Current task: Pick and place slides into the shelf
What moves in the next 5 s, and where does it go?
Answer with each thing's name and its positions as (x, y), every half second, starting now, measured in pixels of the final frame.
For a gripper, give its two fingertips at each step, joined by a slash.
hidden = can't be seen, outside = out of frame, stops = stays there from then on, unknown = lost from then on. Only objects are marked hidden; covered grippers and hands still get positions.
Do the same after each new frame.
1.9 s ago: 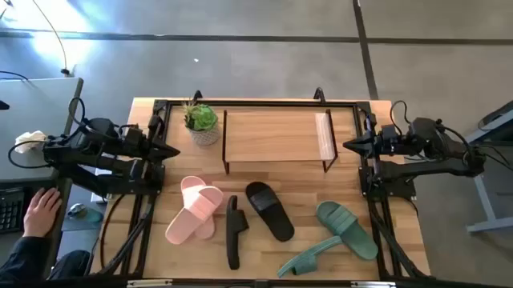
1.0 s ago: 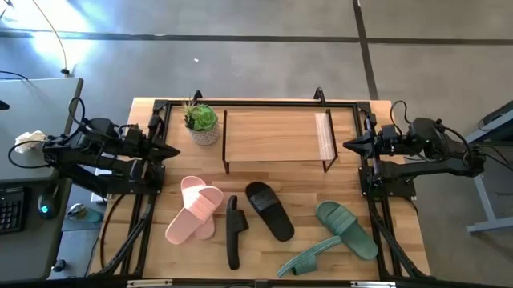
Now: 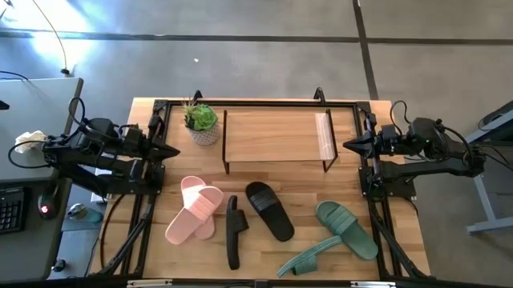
green slide sandal: (347, 230) (347, 230) (347, 230) (347, 230) (347, 230) (347, 230) (347, 230) (346, 229) (345, 229) (341, 227) (338, 221)
robot's left gripper: (182, 153)/(182, 154) (179, 145)/(179, 145) (189, 154)/(189, 154) (209, 176)/(209, 176) (210, 180)/(210, 180) (212, 181)/(212, 181) (214, 182)/(214, 182) stops
robot's right gripper: (340, 145)/(340, 145) (340, 145)/(340, 145) (341, 140)/(341, 140) (322, 182)/(322, 182) (328, 198)/(328, 198) (361, 212)/(361, 212) (370, 224)/(371, 223) (356, 220)/(359, 214) (351, 225)/(353, 217) (344, 221)/(346, 214) (343, 214)/(343, 213)

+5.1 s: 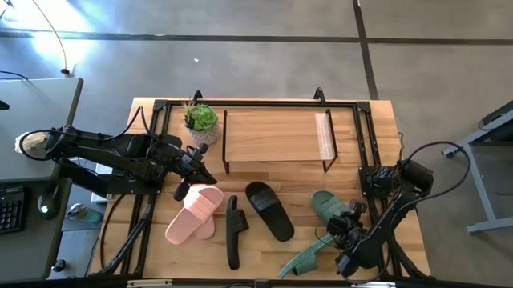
green slide sandal: (338, 220) (321, 205) (312, 191) (310, 181) (310, 176) (310, 176) (310, 176) (310, 176) (310, 176) (310, 173) (309, 163)
green slide sandal: (308, 255) (303, 255) (293, 249) (289, 246) stops
robot's right gripper: (343, 212)/(343, 212) (327, 197)/(327, 197) (315, 183)/(315, 183) (318, 176)/(318, 176) (320, 171)/(320, 171) (318, 171)/(319, 169) (318, 172)/(321, 167) (322, 209)/(325, 203) (323, 221)/(323, 220) (318, 208)/(318, 208) (317, 192)/(317, 192)

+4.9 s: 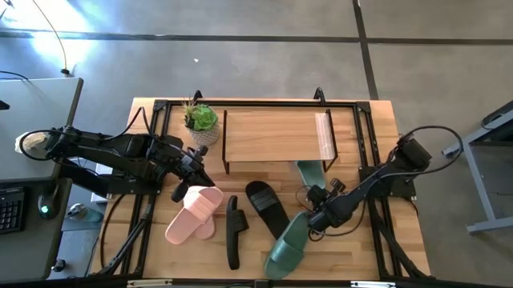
green slide sandal: (289, 246) (289, 247) (290, 247) (290, 247) (290, 247) (290, 247) (290, 247) (289, 246) (299, 205) (308, 163) (308, 151)
robot's left gripper: (214, 187)/(214, 187) (214, 187)/(214, 187) (214, 187)/(214, 187) (215, 187)/(215, 187) (214, 188)/(214, 188) (213, 189)/(213, 189) (213, 189)/(213, 189) (213, 189)/(213, 189) (216, 188)/(216, 188) (230, 173)/(230, 173) (247, 143)/(248, 152)
robot's right gripper: (317, 195)/(317, 195) (320, 186)/(320, 186) (320, 190)/(320, 190) (311, 219)/(311, 219) (303, 245)/(304, 238) (295, 258)/(295, 249) (294, 255)/(294, 250) (292, 251)/(292, 250) (290, 217)/(290, 217) (300, 167)/(300, 167) (298, 158)/(298, 158)

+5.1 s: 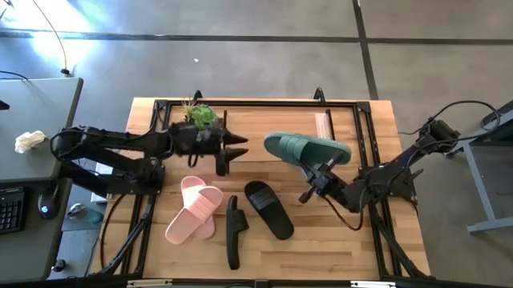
green slide sandal: (307, 150) (298, 143) (295, 143) (292, 143) (291, 142) (291, 148) (288, 159) (281, 159) stops
robot's left gripper: (249, 142)/(250, 151) (257, 145)/(256, 154) (258, 139)/(258, 147) (258, 135)/(259, 143) (258, 137)/(258, 138) (258, 138)/(258, 139) (256, 146)/(256, 147) (245, 141)/(245, 142) stops
robot's right gripper: (298, 158)/(298, 158) (289, 152)/(289, 152) (288, 152)/(288, 152) (284, 152)/(284, 152) (283, 153)/(284, 152) (285, 164)/(289, 155) (308, 188)/(313, 179) (313, 195)/(317, 188) (309, 183)/(311, 179) (306, 180)/(303, 180) (305, 175)/(302, 174)

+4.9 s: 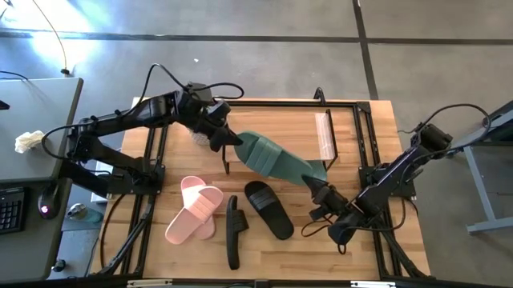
green slide sandal: (277, 158) (277, 158) (279, 155) (286, 158) (294, 184) (298, 209) (294, 198) (291, 187) (289, 176) (292, 168) (294, 161)
robot's right gripper: (305, 176)/(302, 176) (303, 172)/(301, 172) (304, 170)/(304, 170) (307, 181)/(308, 180) (322, 214)/(323, 212) (325, 232)/(325, 230) (319, 214)/(319, 213) (308, 205)/(308, 204) (299, 194)/(299, 192) (297, 184)/(297, 182) (305, 180)/(305, 179)

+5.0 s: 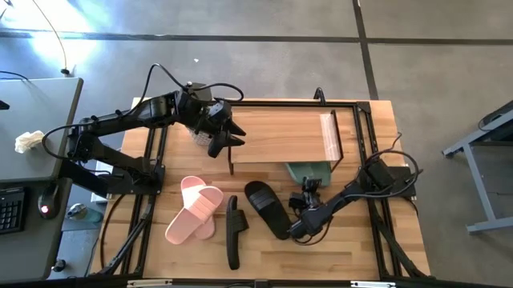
robot's left gripper: (246, 135)/(245, 143) (246, 135)/(245, 144) (243, 138)/(243, 146) (244, 147)/(243, 156) (242, 159)/(240, 169) (240, 164)/(238, 174) (240, 167)/(237, 176) (240, 167)/(237, 176) (240, 166)/(237, 176) (240, 166)/(237, 176) (233, 181)/(230, 190)
robot's right gripper: (305, 180)/(305, 179) (305, 181)/(306, 178) (301, 186)/(303, 179) (301, 191)/(303, 183) (309, 201)/(312, 195) (317, 217)/(317, 217) (303, 199)/(303, 199) (299, 190)/(299, 190) (297, 183)/(297, 183) (298, 185)/(298, 185) (294, 207)/(294, 207)

